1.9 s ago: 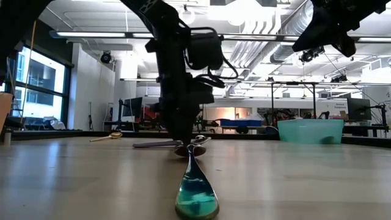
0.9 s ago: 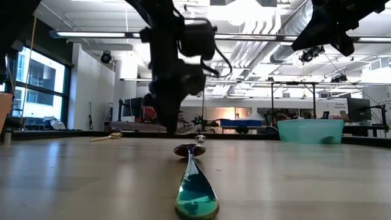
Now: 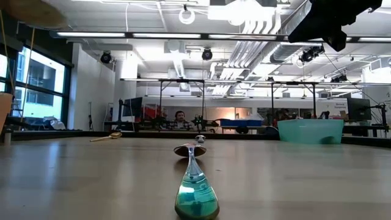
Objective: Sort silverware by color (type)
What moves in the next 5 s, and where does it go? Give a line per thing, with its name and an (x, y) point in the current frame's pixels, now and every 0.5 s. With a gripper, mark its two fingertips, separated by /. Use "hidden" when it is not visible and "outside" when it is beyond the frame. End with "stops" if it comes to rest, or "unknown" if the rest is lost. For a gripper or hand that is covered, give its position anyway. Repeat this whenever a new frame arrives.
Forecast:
gold spoon: (108, 137) (108, 137) (108, 137) (108, 137) (108, 137) (108, 137) (108, 137) (113, 136) (138, 113) (174, 60) (184, 35)
robot's left gripper: outside outside outside outside (73, 38)/(73, 38) (113, 88)/(114, 88) (107, 132)/(114, 131) (108, 141)/(109, 141) (142, 118)/(143, 118) (183, 51)/(183, 51) (187, 35)/(187, 35)
robot's right gripper: (289, 40)/(289, 40) (286, 38)/(286, 38) (285, 36)/(285, 36) (280, 41)/(280, 41) (251, 51)/(251, 51) (245, 61)/(245, 61) (245, 62)/(245, 62) (244, 60)/(244, 60) (241, 56)/(241, 56) (208, 43)/(211, 54) (180, 31)/(183, 42)

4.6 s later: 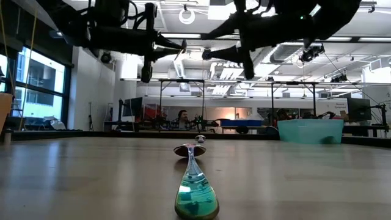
gold spoon: (181, 49) (185, 32) (184, 26) (184, 22) (198, 17) (263, 44) (306, 85) (309, 102) (305, 107) (305, 118) (302, 122)
robot's left gripper: (185, 49)/(185, 49) (187, 34)/(187, 34) (187, 27)/(187, 27) (187, 26)/(187, 23) (187, 27)/(187, 20) (188, 28)/(187, 19) (188, 33)/(188, 23) (188, 34)/(188, 25) stops
robot's right gripper: (203, 40)/(206, 53) (175, 31)/(178, 41) (171, 36)/(171, 37) (172, 35)/(172, 35) (183, 26)/(183, 26) (261, 48)/(261, 48) (316, 109)/(316, 109) (317, 116)/(317, 116) (301, 113)/(301, 113) (302, 124)/(302, 124) (306, 129)/(306, 129)

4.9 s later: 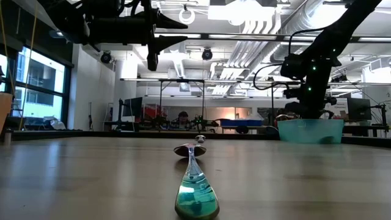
silver spoon: (197, 141) (197, 141) (197, 141) (197, 141) (197, 141) (197, 141) (197, 141) (194, 140) (186, 138) (171, 90) (82, 57)
robot's left gripper: (188, 36)/(188, 28) (188, 36)/(188, 27) (188, 36)/(188, 27) (188, 36)/(188, 27) (186, 61)/(188, 57) (201, 102)/(204, 98) (193, 140)/(203, 137) (182, 146)/(187, 146) (164, 147)/(164, 147) (155, 103)/(156, 103) outside
robot's right gripper: (306, 129)/(306, 129) (308, 132)/(308, 132) (309, 132)/(309, 132) (305, 123)/(312, 120) (278, 95)/(279, 95) (271, 71)/(271, 71) (270, 68)/(270, 68) (271, 68)/(271, 68) (271, 68)/(271, 68) (269, 66)/(269, 66) (266, 61)/(266, 61)

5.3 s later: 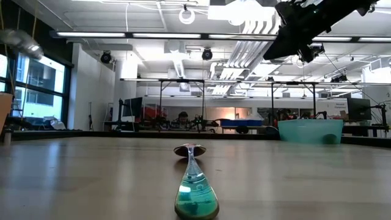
iridescent spoon: (195, 183) (195, 183) (195, 183) (195, 183) (195, 183) (195, 183) (198, 183) (217, 176) (264, 152) (339, 150) (360, 149)
orange bin: (4, 112) (7, 122) stops
robot's left gripper: outside outside outside outside (90, 34)/(90, 34) (90, 24)/(90, 24) (81, 27)/(81, 27) (78, 40)/(78, 40) (90, 43)/(90, 43) (102, 52)/(102, 52) (107, 59)/(107, 59)
robot's right gripper: (264, 58)/(264, 58) (264, 58)/(264, 58) (263, 55)/(263, 55) (249, 61)/(249, 61) (241, 68)/(241, 68) (203, 78)/(205, 79) (183, 132)/(211, 138) (190, 167)/(198, 168) (236, 113)/(236, 113) outside (377, 69)/(382, 70)

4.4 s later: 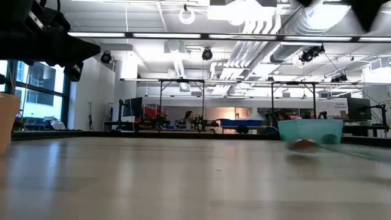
iridescent spoon: (335, 150) (356, 149) (377, 148) (385, 148) (334, 151) (303, 151) (303, 151) (299, 153) (291, 128) (286, 112) hidden
robot's left gripper: (100, 50)/(100, 50) (106, 58)/(106, 58) (108, 64)/(108, 64) (109, 64)/(109, 64) (109, 64)/(109, 64) (109, 67)/(109, 67) (109, 69)/(109, 69) (109, 69)/(109, 69) (109, 69)/(109, 69) (109, 70)/(109, 70) (110, 74)/(110, 74)
robot's right gripper: (353, 40)/(353, 40) outside (361, 99)/(373, 97) outside (346, 161)/(346, 161) (291, 121)/(303, 124) (303, 135)/(314, 140) (306, 147)/(312, 152) (294, 145)/(295, 145) (294, 58)/(294, 58) outside

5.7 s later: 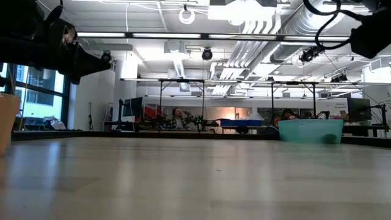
robot's left gripper: (111, 68)/(111, 68) (112, 61)/(112, 61) (111, 74)/(111, 74) (112, 68)/(112, 68) (111, 67)/(111, 67) (109, 72)/(109, 72) (109, 76)/(109, 76) stops
robot's right gripper: outside (372, 29)/(371, 33) (243, 46)/(243, 46) (255, 78)/(255, 78) (277, 76)/(277, 76) (297, 66)/(297, 66) (295, 73)/(295, 73) stops

